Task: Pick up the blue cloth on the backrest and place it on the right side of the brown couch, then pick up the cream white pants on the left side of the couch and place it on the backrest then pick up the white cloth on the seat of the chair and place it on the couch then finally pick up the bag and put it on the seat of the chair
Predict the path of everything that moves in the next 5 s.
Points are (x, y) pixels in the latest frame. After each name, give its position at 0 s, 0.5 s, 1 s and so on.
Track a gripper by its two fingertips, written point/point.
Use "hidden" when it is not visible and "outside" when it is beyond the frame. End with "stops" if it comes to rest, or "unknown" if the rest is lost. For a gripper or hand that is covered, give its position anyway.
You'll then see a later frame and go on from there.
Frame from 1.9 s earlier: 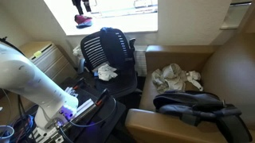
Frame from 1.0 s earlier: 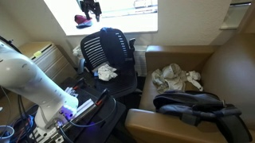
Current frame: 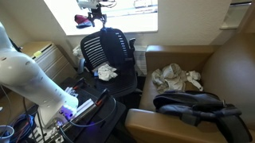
dark blue cloth: (113, 51) (113, 51) (113, 51) (113, 51) (113, 51) (113, 51) (115, 50) (117, 49) (128, 43) (129, 44) (138, 47)
gripper: (104, 29)/(95, 27) (105, 29)/(96, 29) (104, 30)/(95, 29) (107, 30)/(99, 30) (107, 31)/(100, 31) (110, 32)/(103, 32) (109, 32)/(106, 32) (110, 33)/(110, 33) (121, 23)/(121, 23) (122, 18)/(122, 18) (134, 20)/(134, 20)

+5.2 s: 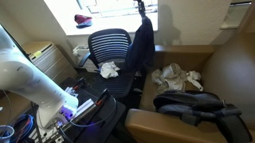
dark blue cloth: (141, 48) (160, 61) (175, 66) (218, 74) (219, 76) (220, 86) (205, 92) (200, 93) stops
gripper: (146, 23)/(146, 23) (163, 33)/(164, 33) (187, 32)/(187, 31) (230, 39)/(232, 37) (237, 38)/(239, 37) outside (244, 51)/outside (204, 35)/(216, 21) (192, 39)/(202, 26) (164, 49)/(169, 41) (162, 52)/(167, 44)

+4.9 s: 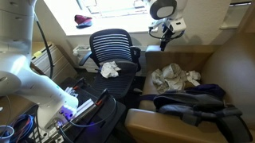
gripper: (163, 51)/(168, 42) (151, 65)/(154, 60) (152, 68)/(154, 63) (155, 84)/(161, 80) (158, 84)/(166, 79) (158, 84)/(166, 80) (160, 81)/(167, 76) (158, 83)/(164, 79) (161, 84)/(164, 82) (165, 83)/(165, 83) (179, 77)/(179, 77)

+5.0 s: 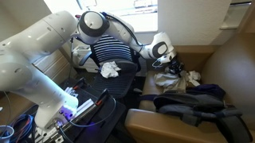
cream white pants: (172, 80) (189, 74) (195, 71) (202, 67) (196, 22) (168, 15) (161, 21) (123, 24) (115, 27) (114, 33) (113, 39)
gripper: (179, 77)/(179, 77) (212, 59)/(212, 59) (232, 45)/(232, 45) (224, 21)/(224, 21) outside outside outside outside outside (98, 6)/(97, 5) (101, 7)/(100, 5)

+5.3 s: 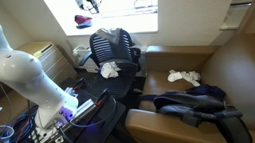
gripper: (98, 12)/(96, 8) (96, 34)/(93, 27) (99, 37)/(96, 31) (100, 53)/(97, 50) (103, 54)/(100, 52) (101, 57)/(99, 55) (101, 64)/(100, 61) (104, 66)/(103, 63) (107, 69)/(107, 66) stops

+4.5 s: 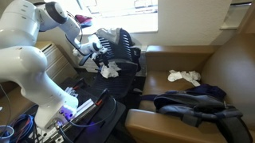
crumpled white cloth: (110, 70) (110, 70) (110, 70) (110, 70) (110, 70) (112, 70) (113, 71) (114, 72) (113, 74) (113, 75) (116, 75)
gripper: (108, 67)/(108, 63) (108, 67)/(107, 64) (111, 70)/(108, 67) (109, 72)/(107, 68) (109, 72)/(107, 69) (109, 72)/(108, 70) (110, 71)/(110, 71) (112, 69)/(112, 69) (108, 70)/(108, 70) (106, 72)/(106, 71) (112, 66)/(112, 65)

